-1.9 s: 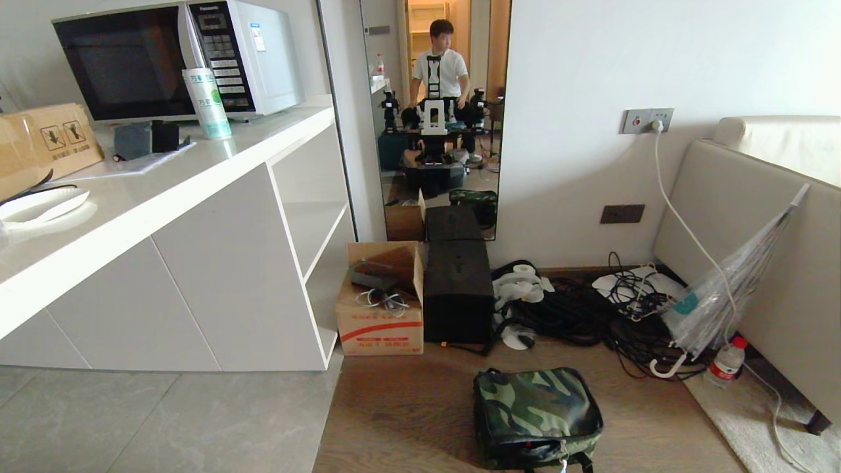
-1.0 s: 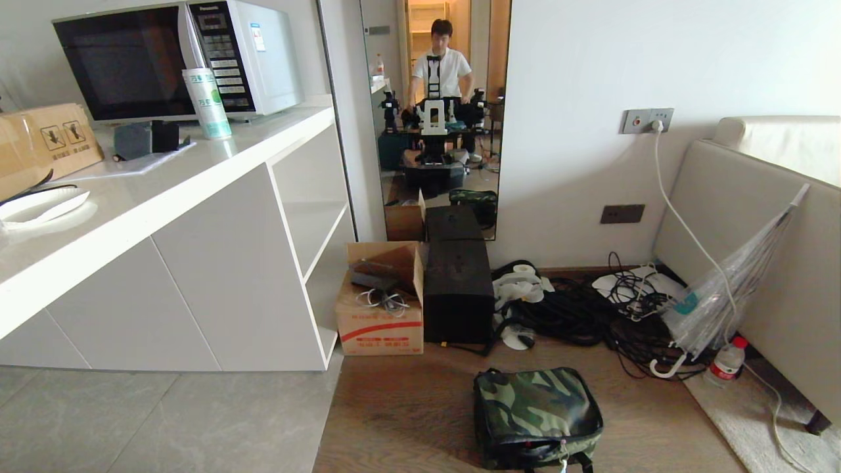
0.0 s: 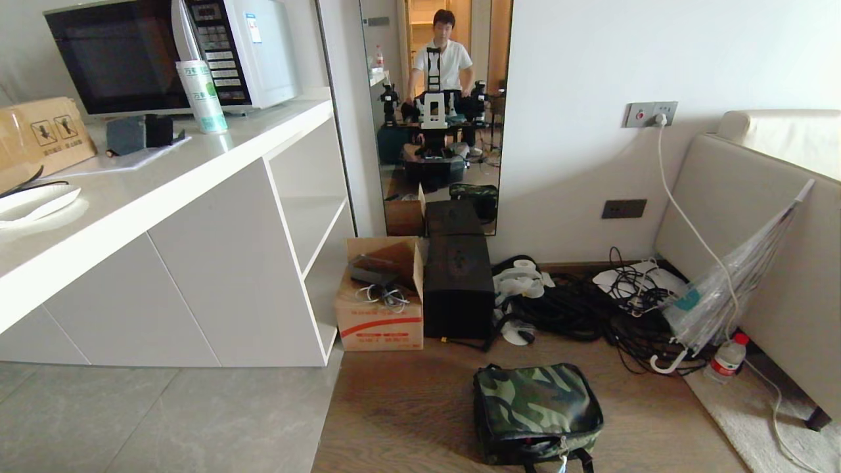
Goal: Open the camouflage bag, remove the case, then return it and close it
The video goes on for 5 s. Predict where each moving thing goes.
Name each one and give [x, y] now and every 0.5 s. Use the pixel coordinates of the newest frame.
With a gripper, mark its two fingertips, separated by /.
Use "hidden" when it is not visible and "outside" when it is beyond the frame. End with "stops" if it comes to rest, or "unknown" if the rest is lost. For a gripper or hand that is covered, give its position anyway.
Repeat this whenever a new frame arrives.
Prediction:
camouflage bag: [537, 415] [539, 394] [540, 374] [543, 356] [547, 337] [552, 320] [558, 301] [564, 285] [576, 270] [586, 258] [591, 255]

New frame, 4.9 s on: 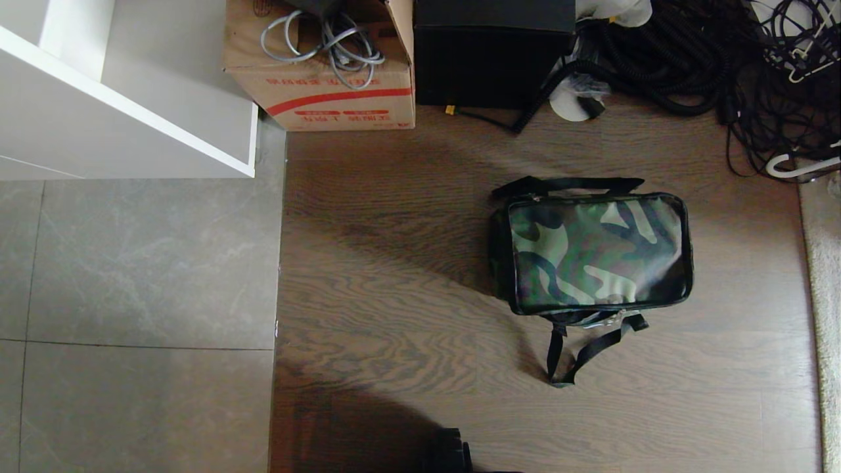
robot's right gripper: outside outside outside outside [748, 381]/[749, 381] [677, 338]/[678, 338] [647, 361]/[654, 363] [606, 362]/[642, 364] [589, 343]/[634, 345] [583, 337]/[631, 339] [583, 331]/[633, 333]

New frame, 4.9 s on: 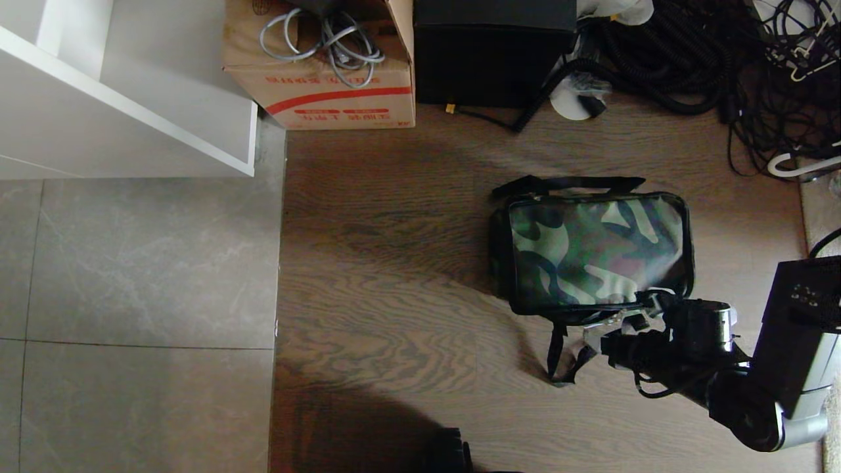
camouflage bag: [591, 255] [591, 253] [591, 251] [591, 251] [591, 250] [591, 250] [592, 250] [593, 250] [597, 250] [603, 250] [609, 250]
robot's right gripper: [585, 341]/[635, 343] [579, 320]/[629, 322] [584, 316]/[623, 318] [600, 318]/[602, 318] [603, 321]/[604, 321] [612, 317]/[613, 317] [630, 322]/[632, 322] [639, 316]/[641, 316] [660, 308]/[661, 309] [679, 305]/[681, 305] [698, 308]/[699, 308]

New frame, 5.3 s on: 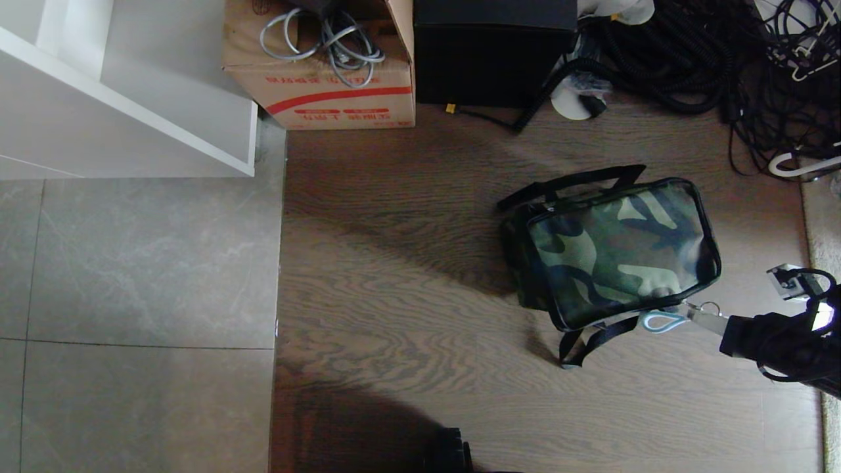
camouflage bag: [610, 252] [603, 262] [587, 268] [587, 270] [587, 273] stops
robot's right gripper: [692, 319]/[693, 319] [646, 343]/[647, 343] [586, 346]/[588, 346] [598, 342]/[600, 342] [611, 350]/[612, 351] [627, 368]/[628, 368] [641, 381]/[642, 381] [666, 385]/[668, 385] [693, 397]/[695, 397] [702, 385]/[704, 385] [708, 364]/[709, 364]

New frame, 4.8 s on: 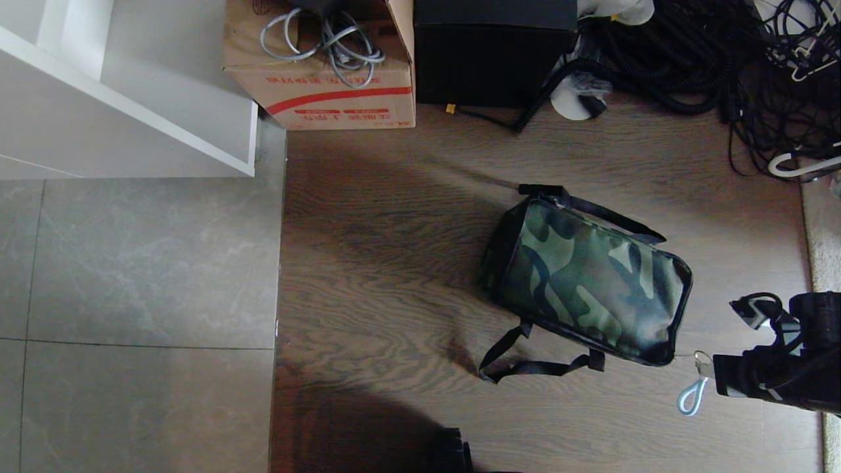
robot's right gripper: [707, 374]/[708, 374] [704, 347]/[705, 347] [702, 327]/[703, 327] [705, 313]/[706, 313] [706, 284]/[707, 284] [706, 279]/[708, 278] [692, 282]/[720, 281] [687, 296]/[728, 298] [668, 307]/[700, 328] [647, 313]/[678, 334] [639, 325]/[671, 347]

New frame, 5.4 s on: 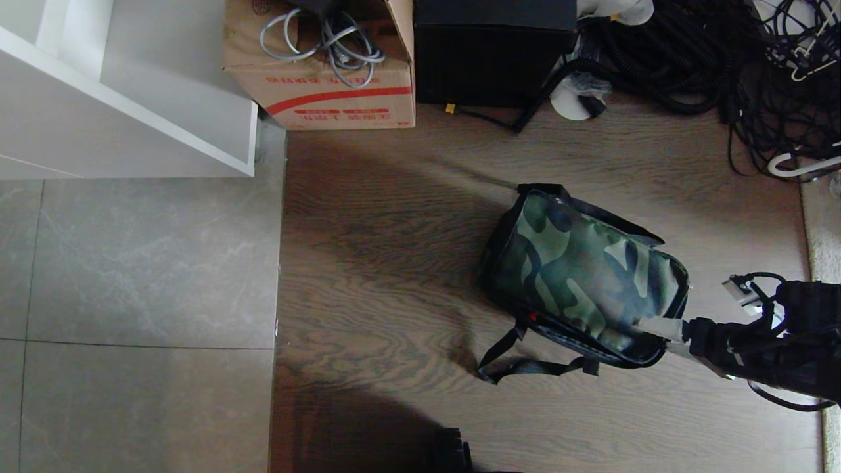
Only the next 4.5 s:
camouflage bag: [585, 279] [583, 279] [582, 278] [579, 273] [574, 261] [571, 259] [568, 258] [570, 253] [572, 249] [573, 246]
robot's right gripper: [634, 329]/[667, 350] [623, 330]/[655, 349] [613, 333]/[644, 352] [607, 324]/[636, 345] [604, 301]/[629, 325] [613, 300]/[627, 315] [624, 303]/[625, 304] [644, 270]/[644, 271] [657, 253]/[657, 253] [670, 236]/[671, 237]

